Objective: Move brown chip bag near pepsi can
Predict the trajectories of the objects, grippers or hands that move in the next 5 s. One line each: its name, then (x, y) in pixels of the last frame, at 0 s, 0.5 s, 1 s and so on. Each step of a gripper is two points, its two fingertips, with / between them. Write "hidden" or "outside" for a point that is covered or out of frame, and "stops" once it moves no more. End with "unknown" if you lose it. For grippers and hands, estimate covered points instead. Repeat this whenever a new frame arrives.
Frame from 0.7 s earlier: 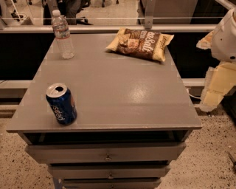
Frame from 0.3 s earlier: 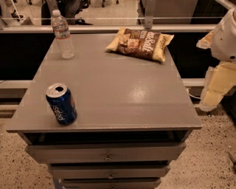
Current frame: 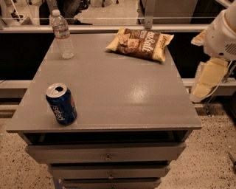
brown chip bag: (140, 44) (140, 44) (140, 44) (140, 44) (140, 44) (140, 44) (139, 45) (138, 43) (142, 38) (147, 36) (148, 43)
robot gripper: (195, 99)/(192, 42) (175, 76)/(182, 31) (161, 63)/(174, 26) (154, 56)/(168, 24) (149, 54)/(163, 26) (145, 53)/(157, 28) (145, 50)/(150, 37) (146, 45)/(149, 38) (152, 35)/(154, 31) (157, 29)/(159, 25) (159, 34)/(160, 29)

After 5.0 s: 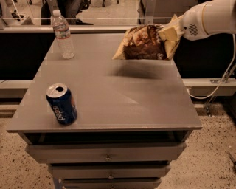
brown chip bag: (148, 43) (141, 42) (133, 41) (123, 48) (114, 57) (104, 66) (93, 75) (92, 81) (91, 87) (92, 91) (96, 92)
robot gripper: (159, 34)/(160, 29) (152, 33)/(154, 28) (146, 32)/(147, 27) (136, 39)/(138, 34) (126, 48)/(128, 43) (116, 57)/(118, 52) (105, 66)/(107, 61) (102, 71)/(104, 66) (98, 77)/(100, 72) (93, 81)/(98, 75) (84, 85)/(99, 74)

